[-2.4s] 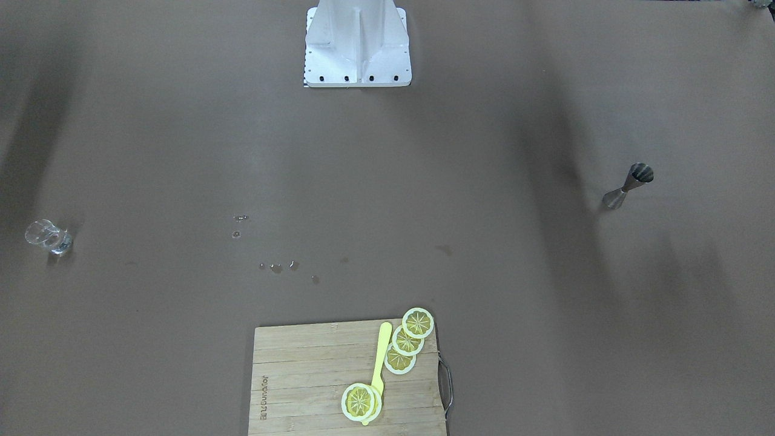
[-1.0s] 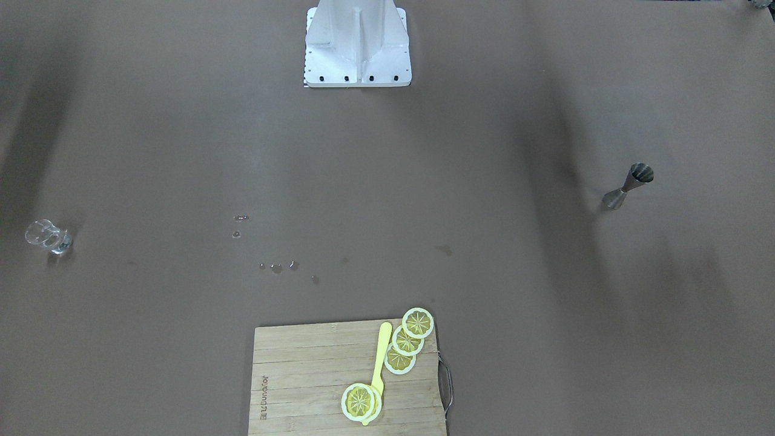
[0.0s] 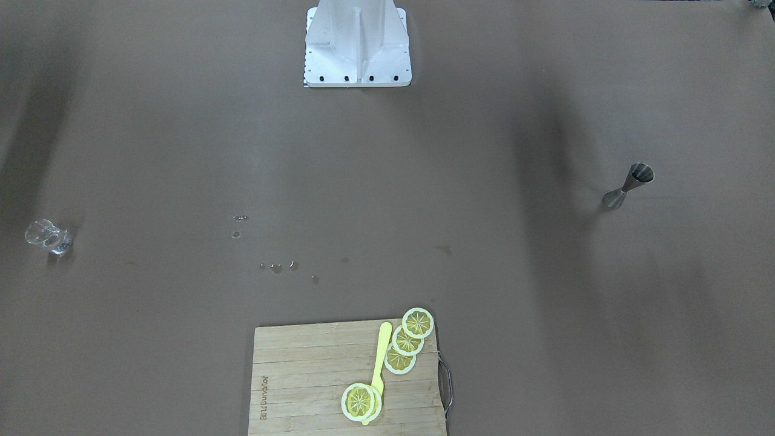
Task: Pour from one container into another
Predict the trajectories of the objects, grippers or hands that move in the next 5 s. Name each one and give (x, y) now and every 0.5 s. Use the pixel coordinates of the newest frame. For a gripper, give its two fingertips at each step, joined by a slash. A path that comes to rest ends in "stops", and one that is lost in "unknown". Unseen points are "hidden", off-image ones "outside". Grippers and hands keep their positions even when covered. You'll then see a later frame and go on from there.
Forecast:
robot's left gripper: outside outside outside outside outside outside/(761, 190) (725, 211)/(668, 198) (700, 196)/(647, 185) (705, 169)/(655, 158) (695, 170)/(648, 160) (674, 191)/(629, 182)

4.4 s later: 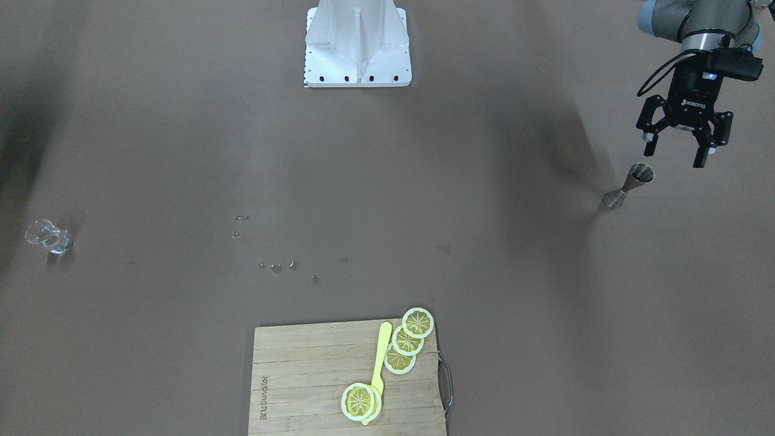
robot's left gripper: (697, 169)/(650, 158) (676, 189)/(631, 180) (666, 199)/(622, 190) (660, 202)/(618, 192) (660, 201)/(618, 191) (656, 197)/(615, 187) (664, 190)/(621, 179) (668, 184)/(627, 173) (663, 183)/(622, 174) (645, 184)/(605, 176) (643, 180)/(604, 172)
robot's right gripper: outside outside outside (34, 206)/(1, 248) (44, 207)/(12, 247) (45, 207)/(14, 247) (55, 207)/(26, 247) (60, 210)/(31, 249) (63, 214)/(35, 253) (66, 221)/(37, 260) (67, 224)/(38, 262)

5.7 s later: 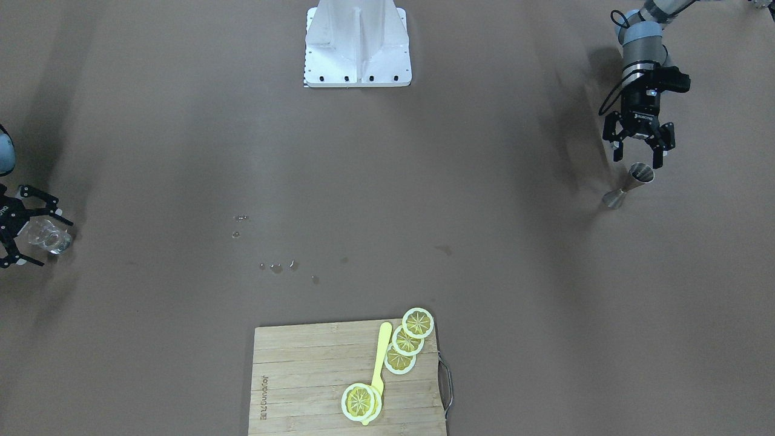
small clear glass cup: (48, 237) (52, 237) (55, 237) (58, 237) (63, 234) (68, 230) (81, 217) (95, 204) (108, 192) (120, 185) (127, 180)
robot's left gripper: (657, 169)/(619, 162) (664, 164)/(627, 159) (665, 161)/(628, 157) (657, 163)/(619, 159) (650, 164)/(612, 161) (645, 165)/(607, 163) (644, 168)/(606, 166) (651, 172)/(613, 171) (649, 179)/(612, 178) (650, 182)/(614, 183) (650, 184)/(614, 185)
robot's right gripper: (71, 225)/(42, 263) (71, 232)/(50, 259) (73, 236)/(57, 258) (82, 233)/(68, 255) (82, 233)/(68, 256) (95, 228)/(80, 253) (104, 218)/(87, 243) (116, 205)/(98, 230) (142, 192)/(124, 217) (152, 192)/(134, 217) (159, 178)/(141, 202)

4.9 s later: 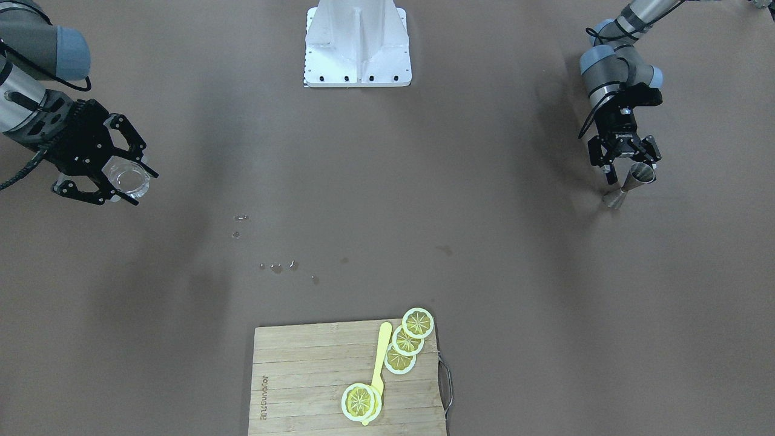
small clear glass cup: (128, 180) (123, 178) (117, 178) (112, 180) (104, 179) (98, 179) (94, 180) (90, 181) (103, 179) (120, 176) (139, 173)
steel double-cone jigger: (628, 187) (628, 187) (628, 187) (628, 187) (628, 186) (626, 184) (615, 175) (591, 158) (548, 154) (498, 154) (452, 161)
robot's left gripper: (651, 183)/(615, 184) (648, 186)/(613, 187) (647, 188)/(613, 190) (644, 191)/(614, 193) (632, 196)/(622, 196) (632, 195)/(623, 195) (618, 188)/(609, 188) (593, 172)/(583, 171) (550, 161)/(540, 158) (508, 161)/(498, 156) (442, 175)/(432, 169)
robot's right gripper: (157, 181)/(139, 205) (162, 175)/(144, 199) (143, 180)/(124, 204) (144, 181)/(124, 206) (137, 181)/(116, 206) (132, 181)/(110, 206) (128, 182)/(106, 206) (121, 184)/(99, 208) (129, 182)/(108, 207) (146, 179)/(126, 204) (170, 176)/(152, 201)

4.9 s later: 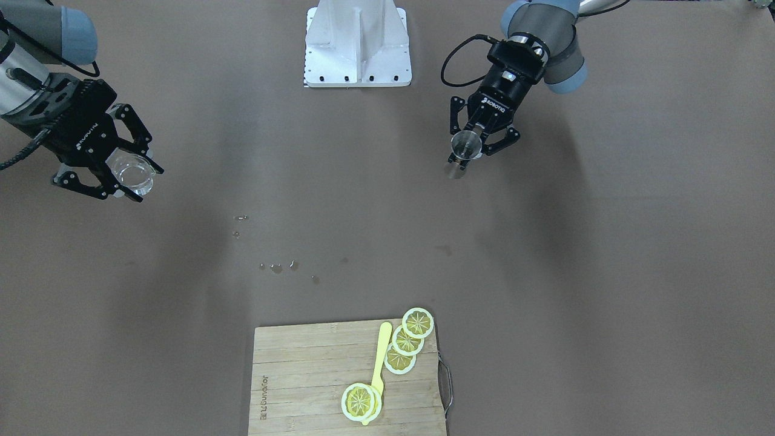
small clear glass cup: (132, 173) (159, 171) (185, 168) (208, 167) (228, 168) (238, 168) (245, 168) (256, 166) (265, 165) (271, 166) (275, 167)
steel double-cone jigger: (463, 154) (424, 181) (385, 208) (355, 217) (333, 206) (323, 197) (316, 189) stops
robot's left gripper: (460, 169)/(451, 164) (404, 196)/(396, 188) (384, 229)/(376, 220) (358, 234)/(353, 225) (335, 221)/(333, 212) (316, 202)/(316, 193) stops
robot's right gripper: (162, 177)/(143, 202) (192, 173)/(176, 198) (213, 172)/(198, 196) (230, 170)/(217, 195) (249, 173)/(238, 198) (264, 178)/(254, 204) (268, 180)/(257, 206) (274, 174)/(264, 200) (282, 169)/(274, 194) (287, 170)/(279, 195) (291, 170)/(283, 196)

